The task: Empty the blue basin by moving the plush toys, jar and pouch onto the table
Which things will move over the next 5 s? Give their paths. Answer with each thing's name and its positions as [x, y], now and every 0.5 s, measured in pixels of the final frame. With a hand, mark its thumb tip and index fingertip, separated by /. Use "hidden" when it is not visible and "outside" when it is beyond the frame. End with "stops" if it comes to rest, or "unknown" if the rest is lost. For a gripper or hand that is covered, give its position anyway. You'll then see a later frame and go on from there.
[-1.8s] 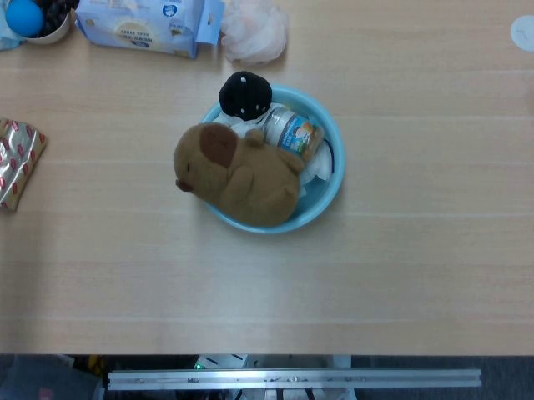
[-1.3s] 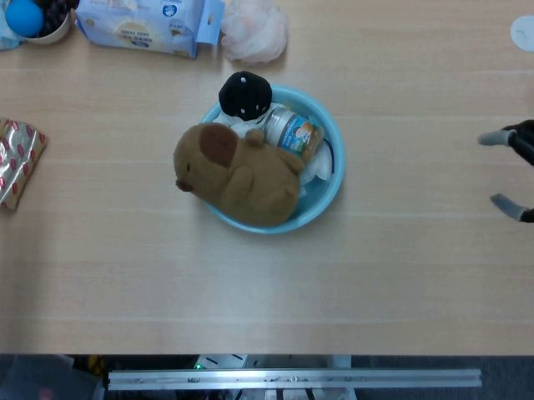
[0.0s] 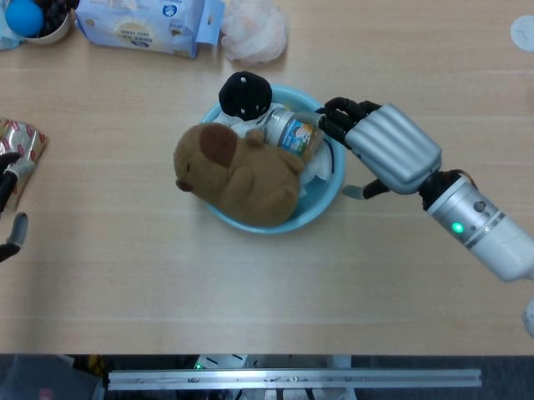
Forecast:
brown capybara plush: [240, 174] [240, 174] [240, 174] [240, 174] [243, 175] [246, 176] [223, 166] [141, 132] [78, 130] [71, 138] [68, 135]
left robot hand: [23, 215]/[33, 165] [74, 193]/[92, 138] [143, 188]/[170, 127] [183, 188]/[219, 125] [204, 193]/[240, 132] [217, 194]/[245, 150] [199, 182]/[217, 140] [116, 157]/[126, 108] [59, 158]/[65, 112] [59, 160]/[64, 107] [76, 164]/[86, 103]
right robot hand: [344, 190]/[295, 116] [375, 183]/[333, 103] [425, 178]/[394, 90] [452, 179]/[428, 89] [464, 177]/[444, 86] [473, 175]/[456, 83] [472, 173]/[457, 80] [468, 174]/[452, 82] [463, 179]/[445, 89] [465, 181]/[447, 91] [466, 183]/[448, 93]

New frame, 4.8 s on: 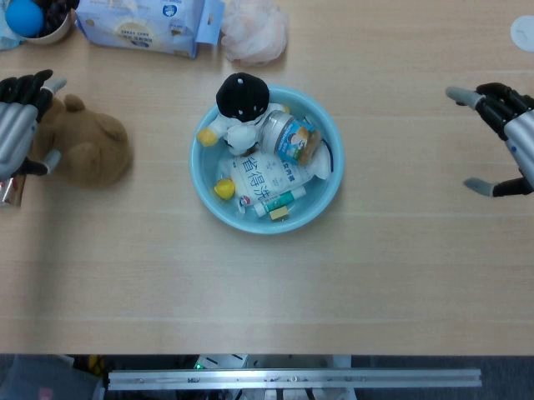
blue plastic basin: [267, 159] [267, 159] [267, 159] [267, 159] [267, 159] [267, 159] [284, 163] [300, 168] [307, 170] stops
jar with blue label: [290, 138] [290, 138] [290, 138] [290, 138] [290, 138] [290, 138] [304, 140] [317, 142] [323, 143] stops
black and white plush doll: [243, 117] [243, 117] [243, 117] [243, 117] [243, 117] [243, 117] [253, 124] [265, 134] [270, 138] stops
white pouch with blue print: [278, 173] [278, 173] [278, 173] [278, 173] [278, 173] [278, 173] [293, 174] [309, 175] [315, 176] stops
small yellow toy: [224, 189] [224, 189] [224, 189] [224, 189] [224, 189] [224, 189] [243, 196] [264, 206] [272, 210] stops
green glue stick: [280, 202] [280, 202] [280, 202] [280, 202] [280, 202] [280, 202] [299, 204] [320, 205] [328, 205] stops
yellow binder clip: [279, 214] [279, 214] [279, 214] [279, 214] [279, 214] [279, 214] [300, 216] [323, 216] [332, 217] stops
left robot hand: [58, 152]/[64, 82] [103, 182]/[118, 136] [153, 183]/[159, 147] [175, 181]/[181, 147] [174, 173]/[178, 139] [185, 177]/[187, 146] [202, 186]/[205, 158] [207, 194]/[214, 162] [170, 186]/[178, 145] [126, 201]/[133, 153] [117, 214]/[125, 168]
right robot hand: [466, 182]/[447, 92] [467, 184]/[449, 95] [472, 184]/[456, 92] [477, 182]/[463, 91] [482, 182]/[468, 90] [484, 184]/[470, 91] [483, 184]/[469, 93] [471, 182]/[452, 97] [433, 177]/[403, 100] [377, 176]/[342, 106] [347, 173]/[317, 107]

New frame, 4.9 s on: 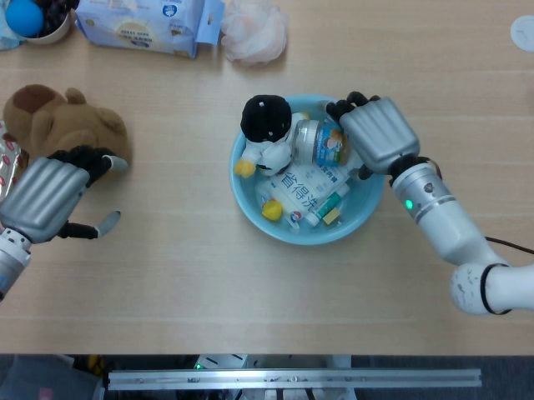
jar with blue label: [323, 143] [323, 144] [326, 148] [330, 137] [408, 117] [420, 122] [404, 131] [400, 137] [400, 141] [400, 136] [400, 144]
left robot hand: [118, 213]/[126, 167] [115, 218]/[124, 171] [114, 222]/[124, 175] [113, 220]/[124, 174] [110, 221]/[124, 174] [109, 222]/[123, 174] [108, 222]/[122, 174] [99, 216]/[117, 167] [89, 208]/[109, 159] [77, 199]/[93, 147] [59, 200]/[72, 147]
right robot hand: [350, 173]/[320, 105] [336, 173]/[308, 115] [330, 170]/[310, 122] [344, 163]/[315, 108] [414, 145]/[393, 86] [424, 146]/[406, 94] [414, 157]/[388, 99] [372, 152]/[339, 86] [320, 150]/[278, 82] [291, 151]/[242, 88] [283, 151]/[236, 93]

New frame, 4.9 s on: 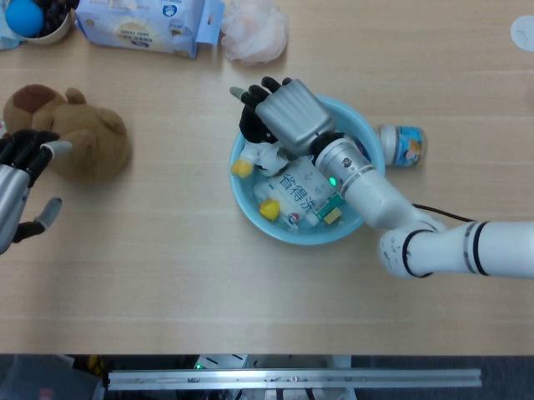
black and white plush doll: [268, 138] [275, 144] [316, 128] [401, 97] [449, 94] [436, 84] [426, 75] stops
left robot hand: [58, 199]/[71, 147] [61, 202]/[74, 150] [59, 202]/[72, 150] [58, 204]/[72, 152] [61, 205]/[74, 153] [61, 204]/[75, 152] [47, 205]/[60, 153] [36, 208]/[46, 155] [32, 211]/[42, 157] stops
right robot hand: [280, 151]/[231, 90] [292, 153]/[253, 107] [338, 135]/[305, 86] [424, 107]/[400, 50] [471, 103]/[451, 45] [463, 109]/[441, 44] [389, 151]/[344, 86] [346, 193]/[287, 137] [340, 209]/[279, 162] [338, 211]/[283, 171] [335, 212]/[289, 177]

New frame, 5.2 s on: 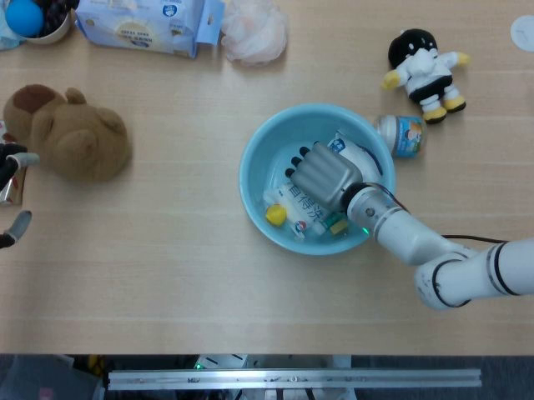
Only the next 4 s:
jar with blue label: [400, 136] [400, 143] [399, 138] [399, 142] hidden [399, 140] [399, 141] [397, 149] [395, 164]
white pouch with blue print: [324, 183] [322, 184] [315, 181] [325, 153] [395, 116] [436, 92] [422, 90] [406, 107] [406, 123]
small yellow toy: [276, 215] [272, 212] [263, 208] [303, 196] [313, 184] [301, 188] stops
left robot hand: [28, 212]/[38, 159] [28, 212]/[38, 159] [29, 211]/[39, 157] [31, 208]/[42, 155] [37, 207]/[48, 154] [44, 206]/[55, 154] [37, 204]/[48, 151] [29, 201]/[38, 147] outside
right robot hand: [335, 212]/[291, 178] [330, 210]/[289, 178] [324, 206]/[280, 173] [340, 178]/[295, 143] [409, 146]/[370, 99] [447, 122]/[415, 68] [439, 108]/[409, 42] [436, 100]/[408, 20] outside

